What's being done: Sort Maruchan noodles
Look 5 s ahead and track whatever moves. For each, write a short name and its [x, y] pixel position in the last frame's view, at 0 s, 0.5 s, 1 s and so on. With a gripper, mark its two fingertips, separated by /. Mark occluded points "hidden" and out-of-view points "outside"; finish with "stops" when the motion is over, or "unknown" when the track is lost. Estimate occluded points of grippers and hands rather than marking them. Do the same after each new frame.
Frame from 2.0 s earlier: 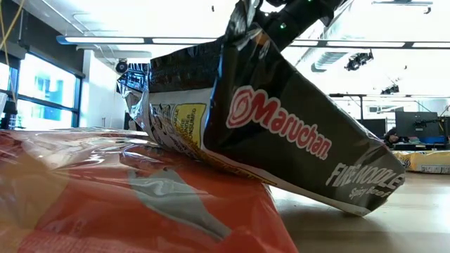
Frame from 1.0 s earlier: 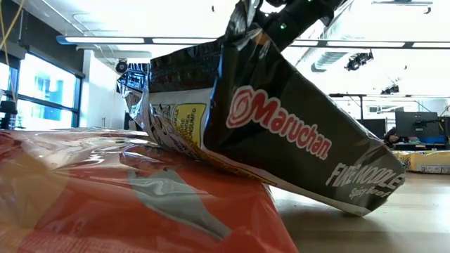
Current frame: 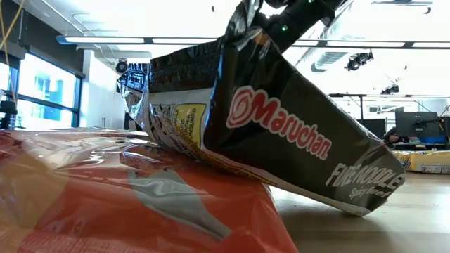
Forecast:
black Maruchan Fire Noodle packet: [262, 123] [262, 123] [262, 123] [262, 123] [262, 123] [269, 122] [277, 144] [294, 173] [304, 187] stops
orange and red ramen packet: [123, 197] [123, 197] [123, 197] [123, 197] [123, 197] [120, 198] [122, 156] [161, 99] [190, 53] [194, 34] [199, 24]
robot's left gripper: outside outside [119, 102]/[118, 102] [131, 119]/[124, 105] [130, 168]/[111, 131] [134, 161]/[126, 151] [141, 117]/[141, 117] [182, 32]/[182, 32] outside outside outside
robot's right gripper: [224, 85]/[225, 85] [223, 90]/[223, 90] [235, 94]/[235, 94] [241, 111]/[241, 111] [241, 112]/[241, 112] [242, 112]/[242, 113] [240, 109]/[240, 110] [243, 110]/[242, 110] [235, 90]/[235, 86] [225, 60]/[223, 64] [228, 35]/[220, 60]

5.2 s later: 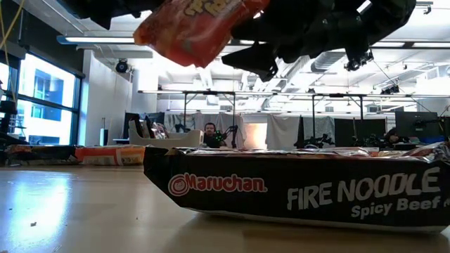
black Maruchan Fire Noodle packet: [304, 187] [304, 187] [304, 187] [304, 187] [306, 187] [308, 188] [310, 188] [314, 188] [319, 190] [325, 192] [325, 192]
orange and red ramen packet: [200, 20] [201, 19] [188, 25] [183, 30] [198, 83] [213, 135] [222, 156] [226, 154] [228, 150] [231, 146] [228, 139]
robot's left gripper: outside outside outside outside outside [184, 128]/[183, 122] [205, 162]/[205, 144] [204, 165]/[201, 150] [204, 160]/[203, 159] [214, 124]/[214, 124] [220, 86]/[220, 86]
robot's right gripper: [232, 34]/[223, 58] [242, 33]/[231, 57] [240, 46]/[230, 65] [228, 35]/[219, 58] [233, 39]/[220, 61] [242, 95]/[235, 114] [243, 102]/[237, 120] [243, 102]/[237, 120] [244, 100]/[239, 119] [265, 115]/[269, 140] [250, 113]/[250, 134]

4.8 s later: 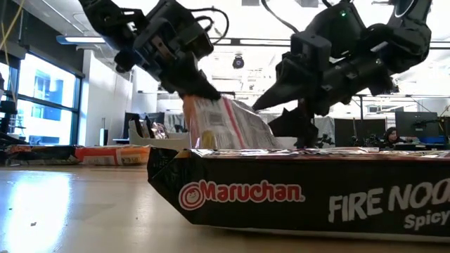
black Maruchan Fire Noodle packet: [325, 192] [325, 192] [325, 192] [325, 192] [325, 192] [325, 192] [343, 201] [366, 212] [370, 214] stops
orange and red ramen packet: [231, 137] [225, 142] [221, 143] [211, 140] [205, 140] [205, 140] [195, 144] [187, 145] [191, 145] [212, 136] [218, 132]
robot's left gripper: [219, 97]/[219, 97] [222, 84]/[222, 84] [219, 104]/[218, 101] [218, 109]/[216, 98] [212, 99]/[208, 76] [215, 117]/[213, 90] [213, 117]/[205, 92] [204, 107]/[203, 104] [208, 105]/[208, 105] [218, 93]/[218, 93] [223, 92]/[223, 92]
robot's right gripper: [254, 108]/[256, 132] [245, 90]/[239, 115] [245, 101]/[239, 126] [238, 85]/[229, 111] [236, 85]/[226, 111] [236, 85]/[226, 111] [236, 85]/[226, 111] [237, 85]/[226, 110] [248, 91]/[241, 126] [230, 99]/[228, 131] [223, 101]/[221, 124]

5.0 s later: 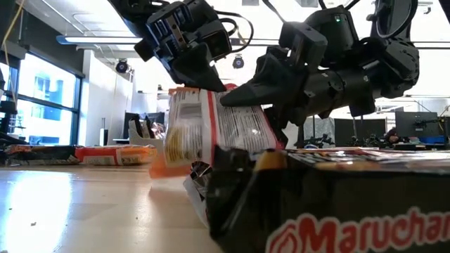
orange and red ramen packet: [218, 132] [217, 130] [257, 105] [365, 52] hidden hidden hidden hidden hidden hidden hidden
robot's left gripper: [223, 92]/[223, 92] [222, 88]/[220, 84] [207, 52]/[204, 46] [199, 34]/[199, 31] [199, 37]/[199, 34] [199, 38]/[199, 34] [200, 39]/[199, 35] [200, 40]/[199, 37] [200, 40]/[199, 37] [200, 40]/[199, 37] [200, 45]/[199, 42]
robot's right gripper: [223, 101]/[221, 124] [223, 106]/[221, 118] [255, 81]/[252, 94] [355, 36]/[349, 47] outside outside outside outside outside outside outside

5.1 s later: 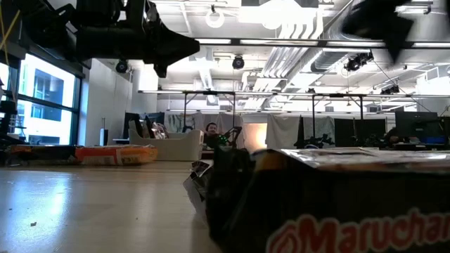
black Maruchan Fire Noodle packet: [44, 155] [44, 155] [44, 155] [44, 155] [44, 155] [45, 150] [49, 145] [89, 134] [148, 131] [159, 133] [163, 138]
red and orange noodle packet: [116, 155] [116, 155] [116, 155] [116, 155] [116, 155] [116, 155] [117, 155] [121, 155] [128, 155] stops
robot's left gripper: [200, 47]/[199, 44] [199, 60]/[199, 57] [183, 100]/[184, 99] [98, 116]/[100, 117] [65, 137]/[65, 144] [54, 152]/[52, 155] [53, 140]/[53, 140] [111, 106]/[111, 106] [172, 104]/[172, 104] [184, 101]/[184, 101] [182, 81]/[182, 81]
robot's right gripper: [445, 37]/[395, 66] [271, 67]/[266, 77] [254, 86]/[254, 87] [254, 82]/[254, 83] [254, 83]/[254, 84] [254, 83]/[254, 84] [251, 84]/[252, 85] [230, 102]/[235, 120] [193, 101]/[201, 128] [189, 114]/[200, 144] [208, 122]/[200, 133]

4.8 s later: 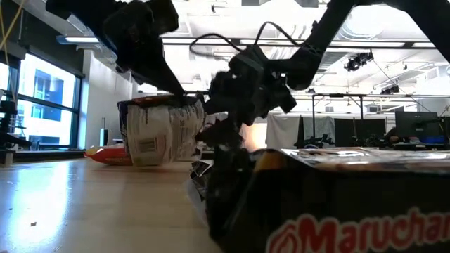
black Maruchan Fire Noodle packet: [162, 131] [164, 149] [166, 160] [172, 156] [182, 147] [191, 133] [192, 126] [193, 117] [190, 109] [188, 101] [183, 92]
robot's left gripper: [184, 93]/[184, 93] [168, 103]/[168, 103] [176, 147]/[181, 142] [187, 160]/[189, 155] [193, 141]/[193, 141] [202, 101]/[202, 101] [204, 92]/[204, 92] [204, 84]/[204, 84] [199, 80]/[199, 77] [183, 58]/[183, 46] [195, 71]/[194, 57]
robot's right gripper: [200, 113]/[197, 136] [214, 135]/[207, 142] [218, 123]/[209, 132] [224, 103]/[213, 115] [252, 96]/[245, 110] [241, 108]/[242, 123] [215, 112]/[218, 130] [208, 111]/[211, 122] [210, 114]/[212, 119] [211, 107]/[211, 108] [202, 88]/[202, 90]

